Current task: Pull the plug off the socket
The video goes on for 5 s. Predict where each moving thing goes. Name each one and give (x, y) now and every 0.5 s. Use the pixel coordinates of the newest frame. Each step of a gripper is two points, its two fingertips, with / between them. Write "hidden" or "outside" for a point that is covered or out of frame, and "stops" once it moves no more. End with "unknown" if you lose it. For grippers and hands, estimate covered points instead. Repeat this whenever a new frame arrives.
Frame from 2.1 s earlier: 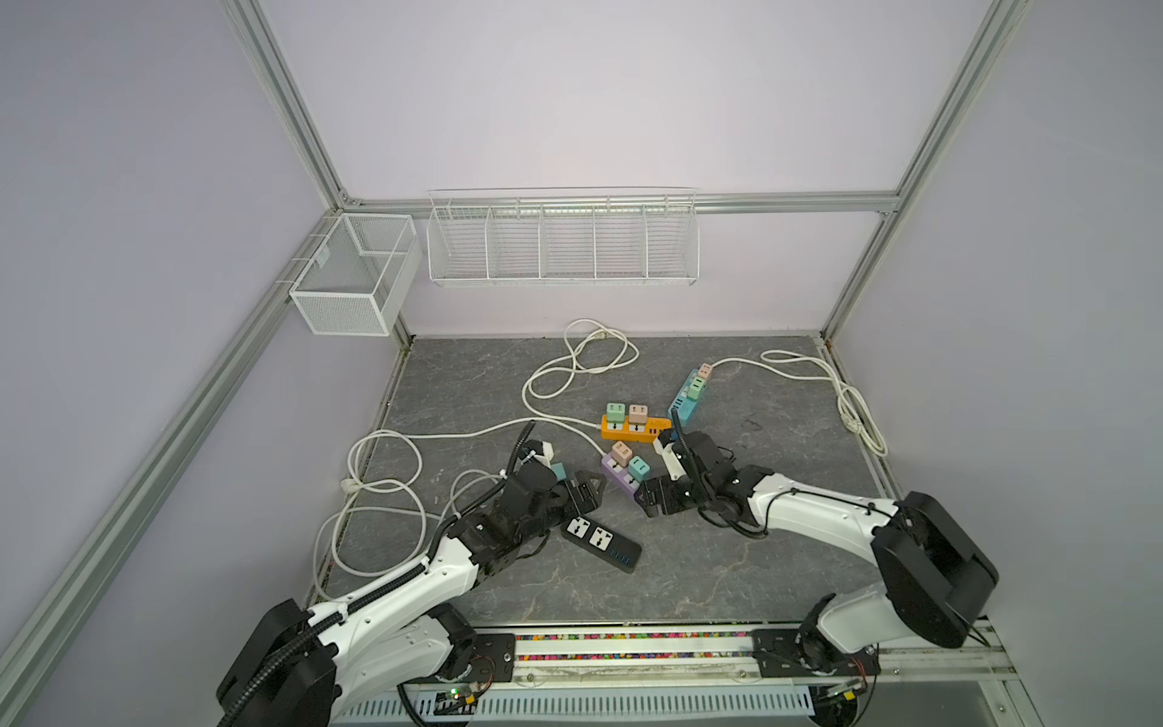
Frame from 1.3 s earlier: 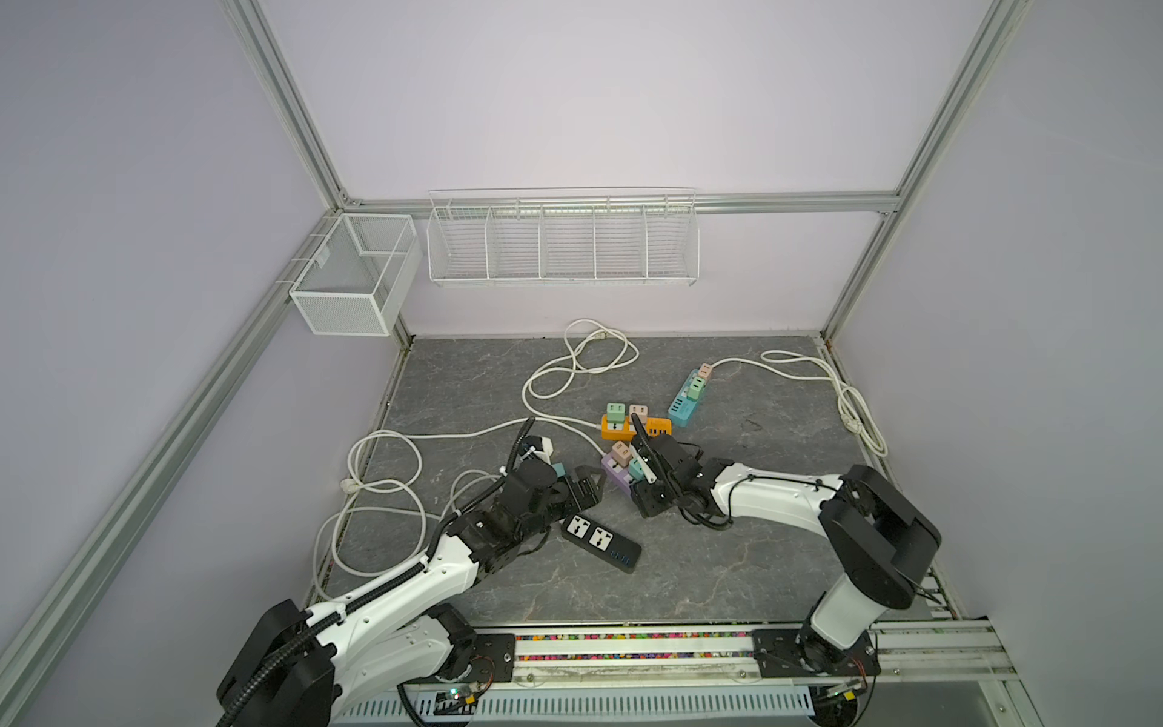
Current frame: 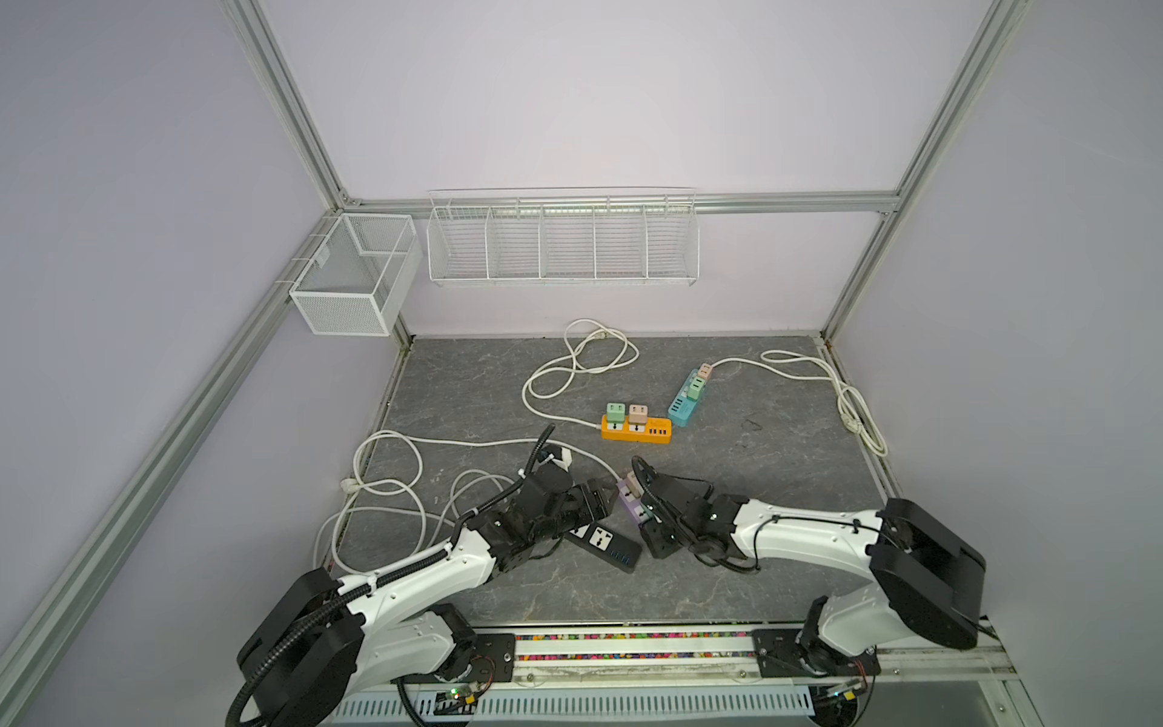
right gripper: (651, 545)/(642, 525) (653, 539)/(642, 517) (641, 507)/(633, 482) (635, 496)/(628, 472) (632, 494)/(626, 471) (629, 493)/(624, 471) (629, 494)/(626, 473) (630, 494)/(627, 474) (632, 494)/(628, 474) (632, 490)/(628, 469) (647, 482)/(640, 461)

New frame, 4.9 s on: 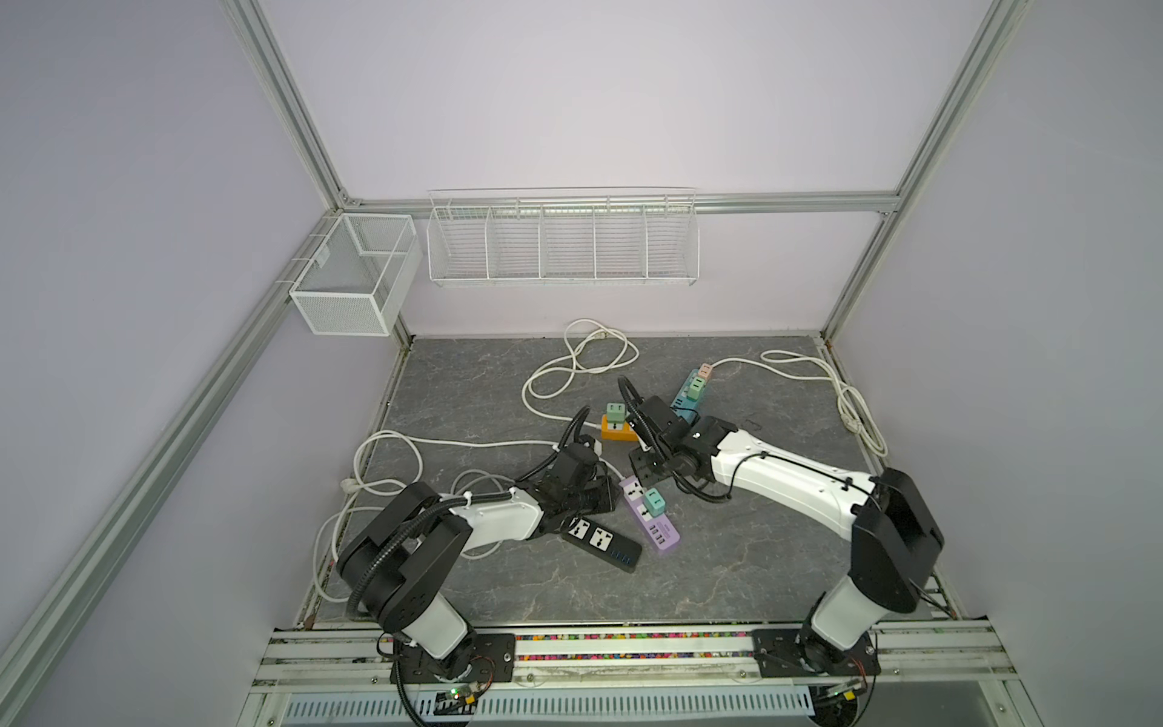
right gripper: (642, 482)/(634, 460) (685, 486)/(677, 466) (716, 500)/(710, 480) (715, 508)/(709, 489) (711, 509)/(706, 491) (714, 510)/(706, 491) (714, 512)/(703, 489) (694, 508)/(684, 483) (668, 513)/(658, 490) (651, 518)/(642, 496) (650, 518)/(642, 496)

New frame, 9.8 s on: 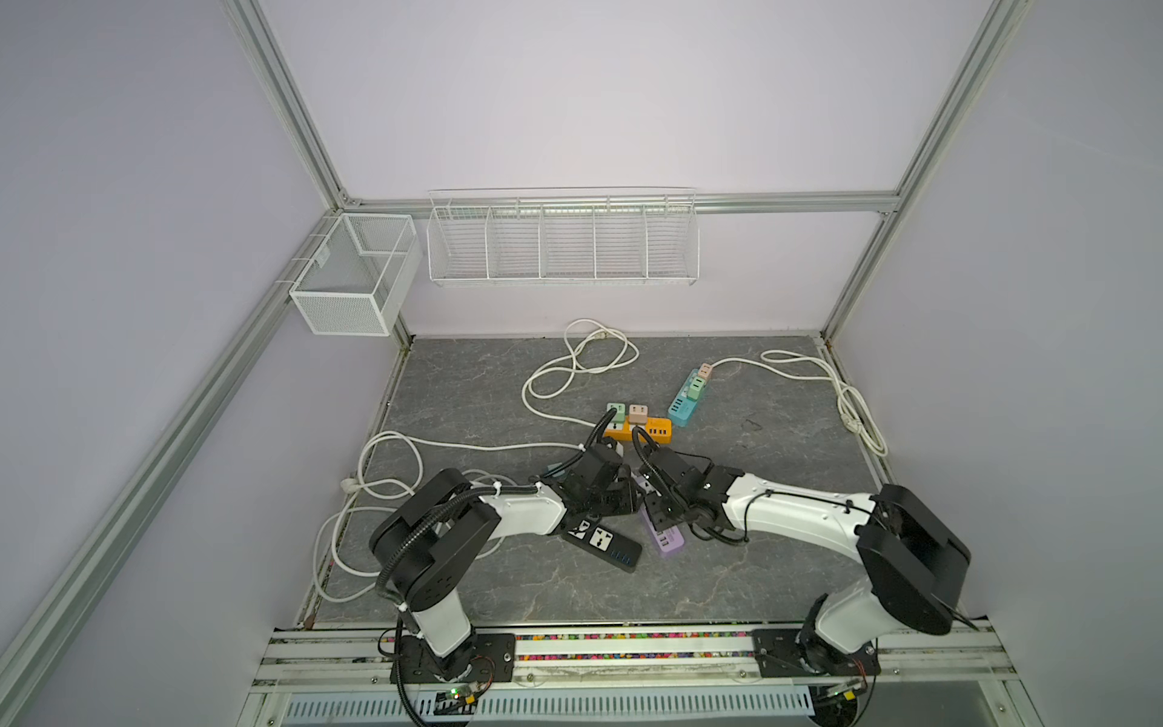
left gripper: (638, 509)/(642, 491) (638, 509)/(642, 491) (641, 510)/(644, 492) (643, 511)/(647, 493) (647, 513)/(651, 494) (652, 520)/(654, 502) (658, 523)/(660, 505) stops

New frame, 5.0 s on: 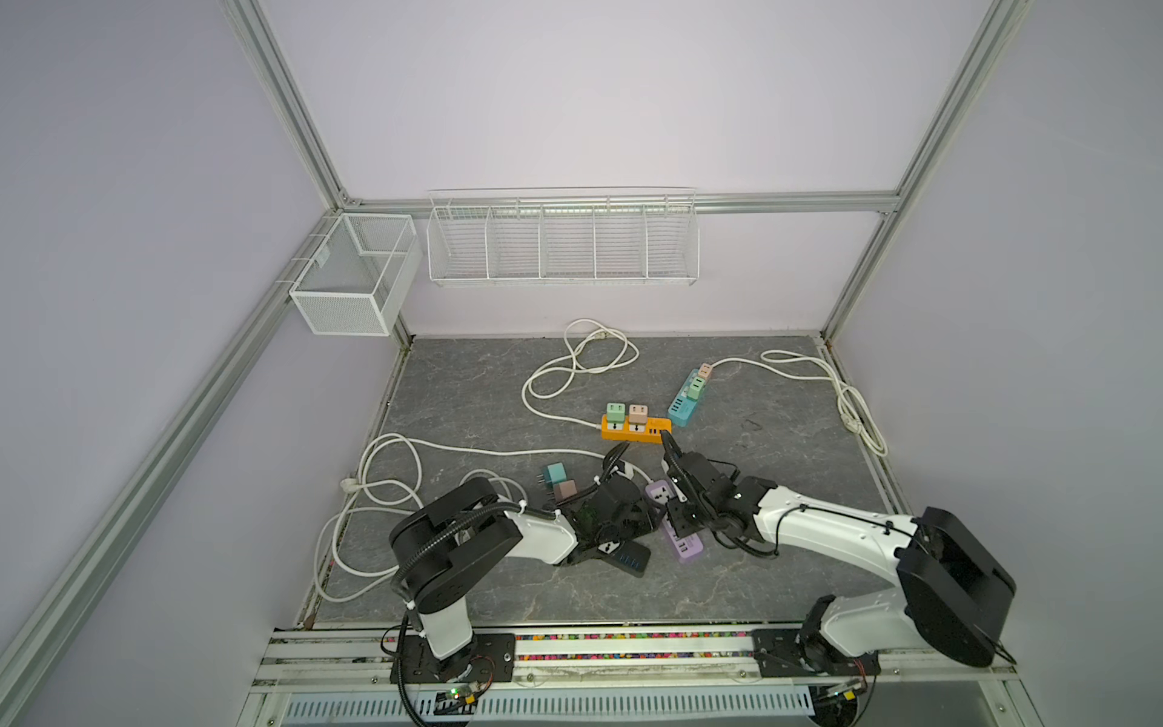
left gripper: (661, 523)/(663, 505) (661, 523)/(663, 505) (663, 523)/(665, 505) (664, 523)/(666, 505) (665, 523)/(667, 505) (667, 523)/(668, 505) (667, 522)/(669, 504) (672, 519)/(670, 494) (662, 509)/(664, 485) (647, 509)/(647, 485) (646, 508)/(645, 483)
right gripper: (678, 533)/(671, 511) (678, 534)/(671, 513) (679, 534)/(671, 513) (679, 534)/(672, 513) (680, 534)/(672, 513) (681, 533)/(674, 511) (683, 526)/(674, 504) (714, 498)/(703, 475) (765, 502)/(754, 482) (768, 513)/(759, 493) (763, 517)/(754, 497)

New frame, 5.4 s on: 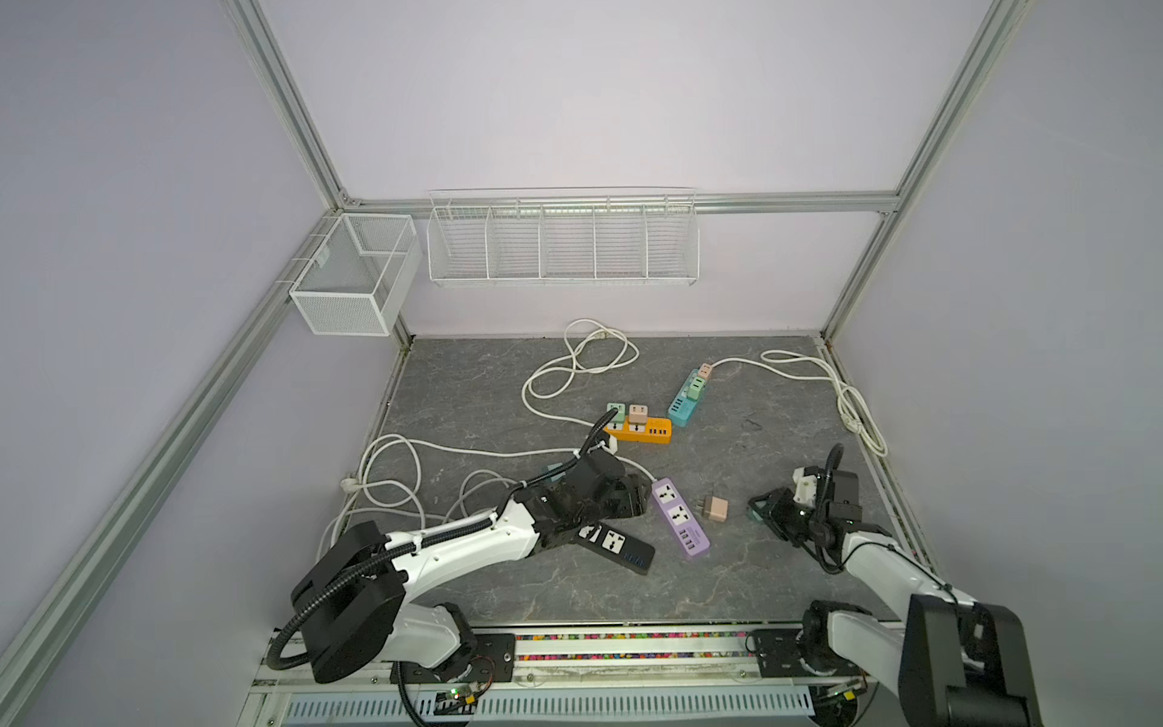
left gripper: (645, 507)/(643, 482) (637, 500)/(638, 475) (625, 490)/(628, 465) (601, 473)/(603, 449) (593, 474)/(595, 450) (596, 478)/(598, 453) (596, 478)/(598, 453) (595, 478)/(597, 453) (597, 472)/(598, 448) (602, 462)/(600, 439) (605, 456)/(602, 434)
right gripper: (760, 520)/(750, 500) (762, 509)/(750, 488) (753, 495)/(740, 474) (703, 469)/(694, 449) (661, 438)/(654, 418) (652, 427)/(645, 407) (647, 430)/(640, 413) (648, 442)/(640, 426) (650, 450)/(640, 433) stops

